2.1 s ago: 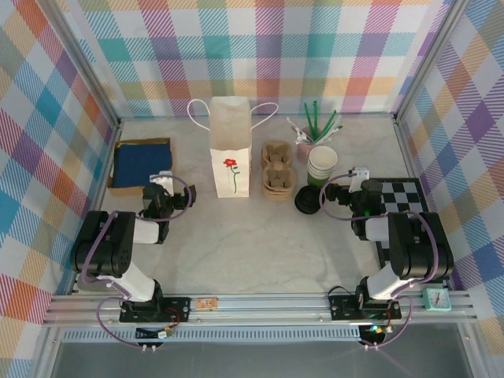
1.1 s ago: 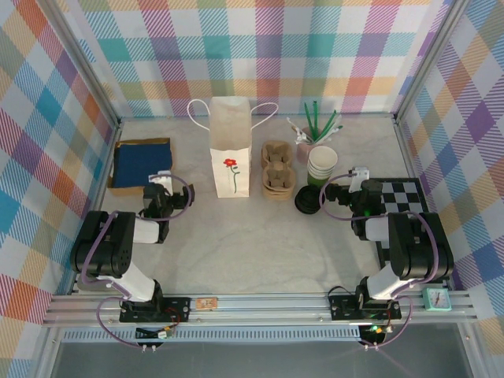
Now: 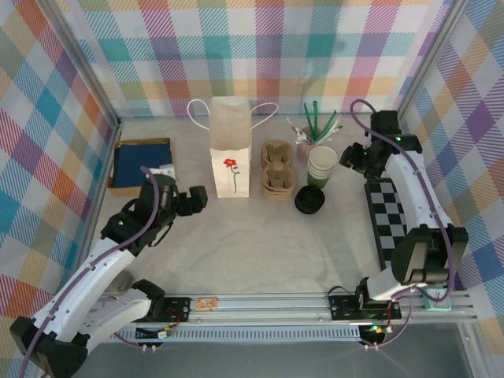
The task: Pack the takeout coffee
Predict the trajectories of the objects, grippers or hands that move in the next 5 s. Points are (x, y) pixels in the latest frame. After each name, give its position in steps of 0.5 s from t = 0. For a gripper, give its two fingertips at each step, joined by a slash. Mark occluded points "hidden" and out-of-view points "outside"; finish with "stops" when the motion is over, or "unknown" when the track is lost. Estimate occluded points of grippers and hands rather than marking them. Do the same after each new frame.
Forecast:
green paper cup: (321, 163) (321, 163) (321, 163) (320, 164) (311, 170) (302, 176) (287, 225) (275, 234) stops
robot's left gripper: (173, 195)/(200, 191) (179, 203)/(206, 200) (179, 204)/(205, 199) (179, 204)/(206, 200) (179, 204)/(205, 200) (177, 200)/(204, 196) (185, 211)/(209, 206) (186, 210)/(211, 206) (186, 210)/(211, 206) (188, 211)/(212, 207) (193, 211)/(217, 207)
robot's right gripper: (344, 163)/(358, 169) (333, 161)/(346, 166) (333, 161)/(340, 163) (333, 162)/(336, 163) (333, 158)/(333, 158) (334, 135)/(334, 135) (298, 225)/(298, 225) (285, 230)/(285, 230) (283, 228)/(292, 225) (322, 204)/(332, 206) (326, 202)/(334, 206)

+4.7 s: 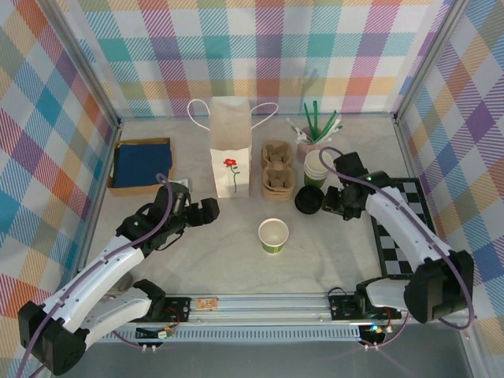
black plastic lid: (310, 198) (309, 198) (308, 198) (308, 198) (308, 198) (308, 197) (307, 196) (308, 191) (303, 190) (296, 189) (290, 191)
robot's left gripper: (189, 210)/(214, 206) (197, 210)/(220, 208) (198, 211)/(221, 209) (199, 211)/(222, 209) (199, 211)/(222, 209) (198, 211)/(222, 209) (199, 211)/(221, 209) (199, 210)/(222, 209) (248, 196)/(270, 202) (266, 194)/(282, 197) (274, 193)/(284, 194)
robot's right gripper: (328, 207)/(337, 210) (324, 203)/(332, 207) (322, 194)/(331, 198) (318, 196)/(327, 200) (317, 196)/(324, 200) (317, 195)/(322, 198) (319, 199)/(321, 200) (318, 195)/(321, 196) (316, 186)/(320, 186) (311, 189)/(314, 189) (303, 189)/(307, 188)

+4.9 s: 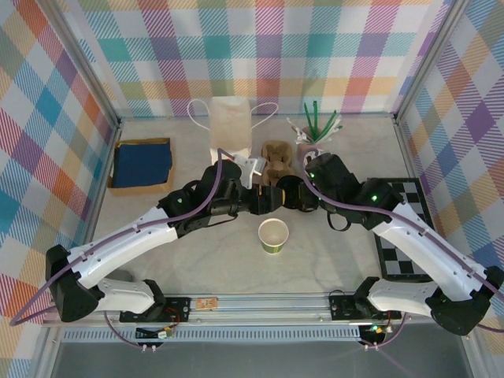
black plastic lid: (291, 191) (290, 190) (290, 190) (271, 186) (277, 191) (288, 195) (292, 191) (295, 190) (298, 190) stops
robot's left gripper: (273, 194)/(284, 196) (276, 192)/(281, 193) (277, 192)/(278, 192) (257, 188)/(258, 189) (257, 197)/(257, 198) (280, 207)/(280, 208) (282, 201)/(282, 201) (287, 202)/(287, 202) stops
robot's right gripper: (304, 189)/(308, 189) (303, 188)/(307, 187) (303, 188)/(308, 187) (311, 183)/(333, 183) (323, 169)/(340, 177) (308, 170)/(314, 180) (317, 177)/(321, 186) (315, 175)/(318, 183) (315, 177)/(317, 185) (314, 180)/(316, 186) (315, 182)/(315, 185)

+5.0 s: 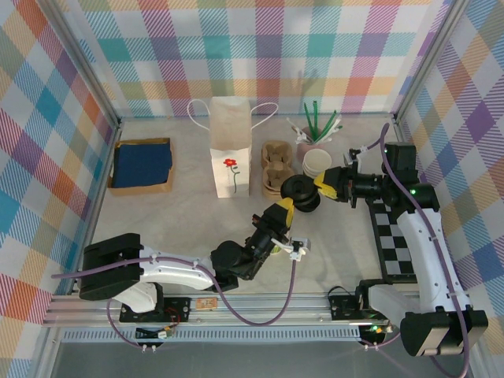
black plastic lid: (299, 189) (300, 187) (301, 184) (301, 187) (296, 207) (287, 222) (285, 225) (283, 229) (282, 232) stops
robot's left gripper: (290, 201)/(291, 201) (290, 200)/(292, 203) (286, 196)/(291, 204) (215, 164)/(237, 175) (215, 187)/(232, 192) (222, 202)/(237, 203) (224, 209)/(238, 210) stops
robot's right gripper: (315, 182)/(315, 184) (314, 180)/(314, 182) (314, 178)/(315, 179) (318, 176)/(319, 178) (308, 205)/(309, 207) (299, 214)/(300, 216) (296, 215)/(297, 217) (294, 221)/(295, 223) (293, 222)/(295, 225) (292, 226)/(295, 229) (289, 224)/(292, 227)

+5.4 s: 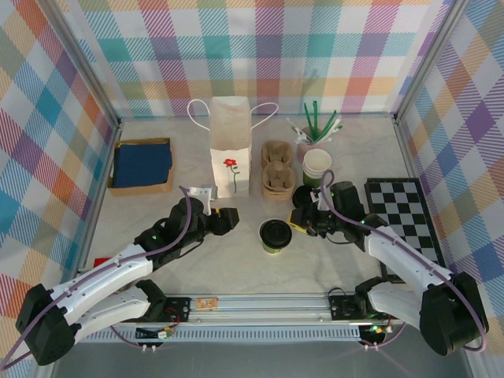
robot's left gripper: (224, 210)/(237, 210) (230, 216)/(244, 218) (243, 221)/(255, 221) (244, 221)/(255, 221) (242, 222)/(254, 223) (242, 223)/(253, 223) (242, 228)/(251, 229) (240, 235)/(249, 236) (246, 246)/(253, 247) (252, 251)/(257, 252) (255, 251)/(260, 252)
robot's right gripper: (287, 220)/(291, 223) (292, 218)/(303, 224) (297, 238)/(306, 242) (290, 241)/(298, 243) (286, 237)/(293, 240) (283, 232)/(289, 235) (282, 229)/(288, 231) stops

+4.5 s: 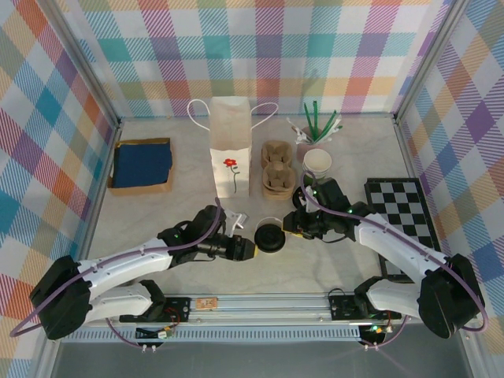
robot's left gripper: (252, 251)/(257, 252) (255, 251)/(260, 252) (255, 249)/(260, 251) (255, 247)/(260, 248) (255, 246)/(259, 247) (254, 244)/(259, 245) (253, 244)/(258, 245) (253, 243)/(259, 244) (251, 243)/(257, 245) (238, 230)/(250, 233) (248, 230)/(261, 232)
robot's right gripper: (282, 228)/(288, 231) (282, 228)/(288, 231) (282, 227)/(288, 229) (282, 225)/(290, 228) (281, 224)/(290, 227) (281, 223)/(291, 227) (281, 222)/(292, 227) (282, 222)/(294, 227) (283, 222)/(296, 226) (284, 223)/(299, 227) (279, 223)/(294, 227)

